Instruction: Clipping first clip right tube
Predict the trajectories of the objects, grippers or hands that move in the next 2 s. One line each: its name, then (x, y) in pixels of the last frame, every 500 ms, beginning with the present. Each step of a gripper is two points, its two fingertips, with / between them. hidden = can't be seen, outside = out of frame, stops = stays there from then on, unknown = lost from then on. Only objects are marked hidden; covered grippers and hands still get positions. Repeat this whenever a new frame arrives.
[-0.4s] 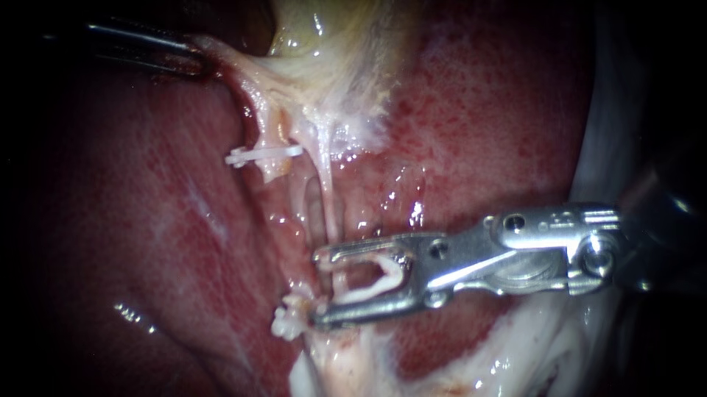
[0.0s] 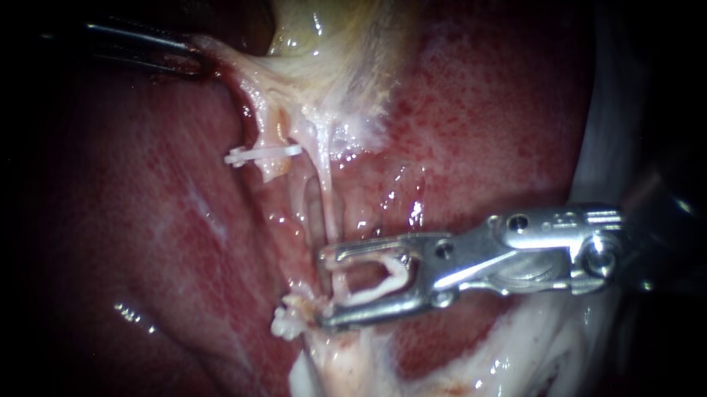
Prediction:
white surgical clip: (369, 278) (390, 258) (375, 261) (349, 274) (341, 295)
clipped duct stump: (303, 319) (303, 319) (303, 319) (302, 328) (291, 330)
right gripper: (321, 255)/(320, 322) (350, 235)/(347, 293) (346, 238)/(334, 296) (320, 252)/(304, 312) (301, 272)/(298, 335)

